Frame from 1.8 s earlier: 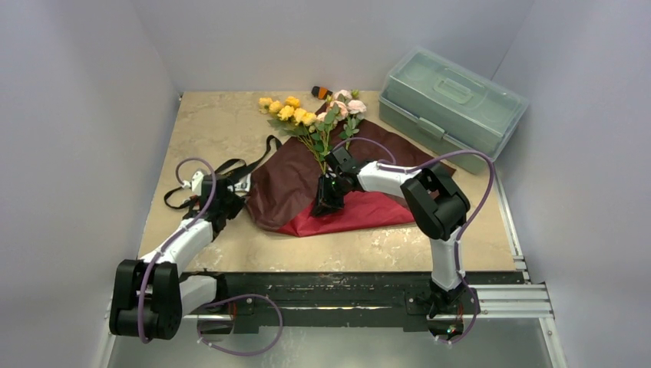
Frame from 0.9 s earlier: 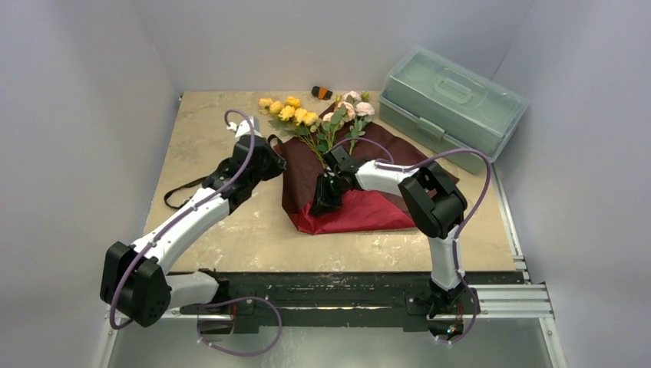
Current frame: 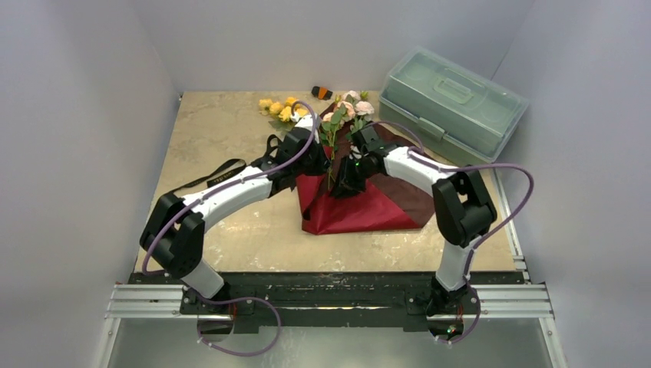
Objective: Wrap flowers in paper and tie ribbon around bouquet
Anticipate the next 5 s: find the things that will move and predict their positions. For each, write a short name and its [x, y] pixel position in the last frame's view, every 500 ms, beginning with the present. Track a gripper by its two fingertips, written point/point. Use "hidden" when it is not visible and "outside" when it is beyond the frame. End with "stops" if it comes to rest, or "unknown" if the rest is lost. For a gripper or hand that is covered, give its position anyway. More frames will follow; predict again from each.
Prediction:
robot's left gripper: [330, 164]/[331, 164] [341, 164]/[341, 164] [347, 167]/[348, 167] [359, 174]/[360, 174] [363, 176]/[364, 176] [368, 173]/[369, 173] [369, 177]/[371, 176] [354, 160]/[375, 160] [337, 171]/[343, 172] [331, 190]/[335, 191] [331, 191]/[335, 192]
robot's right gripper: [331, 195]/[336, 197] [355, 212]/[359, 213] [356, 220]/[360, 221] [359, 203]/[366, 205] [351, 201]/[358, 203] [343, 197]/[348, 200] [345, 211]/[351, 214] [347, 211]/[352, 213] [348, 211]/[353, 213] [349, 210]/[354, 213] [325, 207]/[329, 208]

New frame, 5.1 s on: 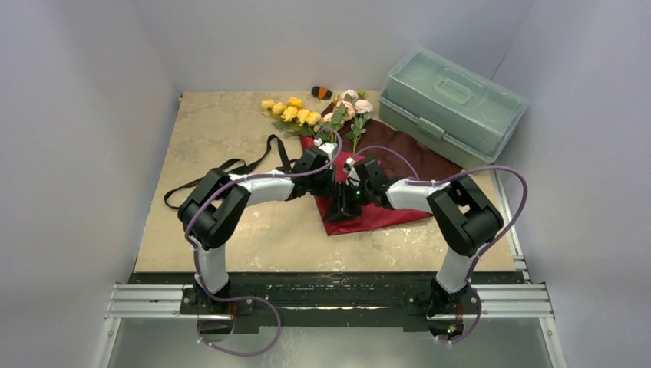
robot's left gripper: [331, 191]/[335, 192] [323, 186]/[338, 190] [322, 204]/[323, 205] [320, 209]/[321, 210] [315, 183]/[316, 183] [306, 168]/[307, 168] [303, 155]/[303, 155] [296, 142]/[297, 142] [294, 134]/[294, 134] [319, 158]/[320, 158] [339, 200]/[340, 200]
robot's right gripper: [324, 218]/[329, 219] [324, 223]/[327, 225] [324, 223]/[326, 225] [323, 223]/[326, 225] [322, 223]/[325, 224] [322, 223]/[324, 224] [319, 219]/[321, 220] [319, 218]/[321, 219] [319, 218]/[321, 219] [321, 202]/[324, 203] [362, 204]/[371, 211]

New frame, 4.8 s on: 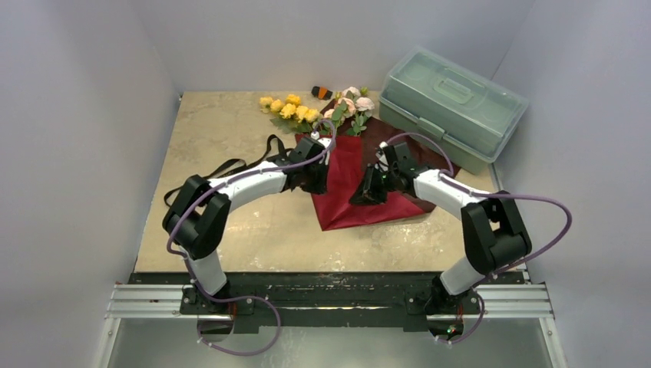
red wrapping paper: [368, 174] [368, 174] [368, 174] [369, 175] [365, 173] [357, 169] [352, 167] [347, 166] [345, 168] stops
robot's left gripper: [327, 191]/[328, 192] [347, 212]/[348, 212] [348, 213]/[348, 213] [348, 213]/[349, 213] [349, 214]/[350, 214] [349, 214]/[350, 214] [350, 214]/[351, 214] [342, 216]/[342, 216] [335, 201]/[336, 201] [322, 171]/[323, 171] [326, 175]/[327, 175]
robot's right gripper: [349, 201]/[352, 202] [389, 207]/[403, 223] [410, 209]/[417, 223] [413, 212]/[414, 215] [414, 204]/[414, 204] [387, 182]/[387, 182] [355, 181]/[355, 181] [345, 188]/[345, 188] [340, 200]/[340, 200] [331, 205]/[339, 204] [324, 205]/[334, 204]

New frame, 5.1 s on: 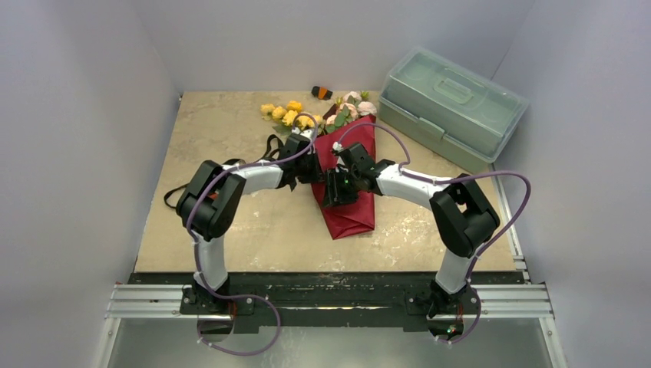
robot's left gripper: [325, 178]/[325, 178] [325, 177]/[326, 177] [324, 177]/[325, 177] [356, 190]/[357, 190] [361, 218]/[361, 218] [362, 218]/[362, 219] [361, 218]/[362, 219] [360, 218]/[361, 218] [359, 217]/[360, 218] [356, 220]/[357, 220] [355, 221]/[355, 221]
robot's right gripper: [323, 205]/[333, 204] [347, 170]/[350, 171] [350, 183]/[352, 183] [350, 183]/[351, 184] [355, 178]/[356, 179] [374, 159]/[375, 159] [377, 148]/[378, 148] [373, 130]/[386, 132] [376, 175]/[396, 186] [365, 169]/[378, 181] [346, 166]/[355, 175]

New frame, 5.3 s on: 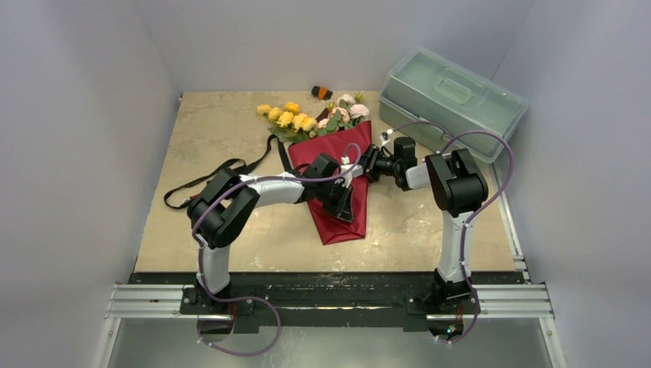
red wrapping paper: [335, 178] [332, 178] [335, 177] [337, 178] [341, 168] [348, 159] [348, 155] [344, 147] [339, 148] [332, 151] [330, 149]
yellow flowers: [290, 124] [289, 123] [289, 123] [289, 124] [289, 121] [290, 117] [289, 115] [288, 111] [287, 109] stops
pink flowers: [343, 118] [342, 118] [342, 117] [343, 119] [343, 110] [348, 102] [348, 102] [343, 101] [341, 101] stops
black ribbon: [232, 172] [232, 172] [232, 172] [232, 172] [232, 172] [249, 183] stops
robot's left gripper: [352, 219]/[353, 220] [335, 190]/[349, 196] [281, 182]/[298, 186] [285, 184]/[295, 185] [296, 184]/[297, 184] [338, 207]/[339, 207] [333, 195]/[351, 206] [303, 166]/[325, 174] [277, 144]/[304, 138] [290, 144]/[311, 133] [302, 142]/[315, 129]
robot's right gripper: [344, 171]/[348, 175] [345, 175]/[345, 175] [347, 172]/[347, 172] [350, 174]/[350, 174] [354, 161]/[354, 161] [362, 151]/[362, 151] [362, 151]/[362, 151] [358, 138]/[358, 138] [352, 142]/[352, 142] [345, 140]/[345, 140] [342, 137]/[342, 137]

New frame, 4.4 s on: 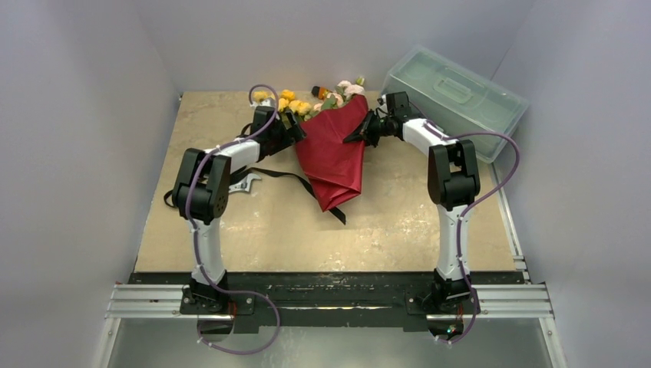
red wrapping paper: [333, 151] [331, 150] [328, 150] [317, 162] [296, 177] [285, 191] [287, 195] [290, 194] [293, 191] stops
yellow flowers: [285, 108] [285, 107] [289, 101] [289, 97] [280, 106] [267, 121] [261, 127] [261, 127] [261, 123] stops
pink flowers: [339, 101] [338, 100] [337, 100] [337, 110] [324, 124] [314, 131] [311, 132] [311, 131] [315, 128] stops
robot's left gripper: [285, 146]/[307, 135] [298, 143]/[314, 130] [311, 138]/[313, 136] [305, 144]/[306, 143] [282, 155]/[283, 154] [257, 164]/[276, 162] [242, 146]/[272, 146] [261, 203]/[278, 202] [269, 214]/[284, 212] [271, 209]/[285, 207] [270, 209]/[284, 207]
robot's right gripper: [346, 142]/[346, 142] [343, 136]/[343, 136] [340, 138]/[340, 138] [330, 153]/[330, 153] [305, 170]/[305, 170] [297, 187]/[297, 187] [301, 193]/[301, 193] [302, 191]/[302, 191] [305, 189]/[309, 195] [331, 180]/[349, 184] [344, 198]/[365, 191]

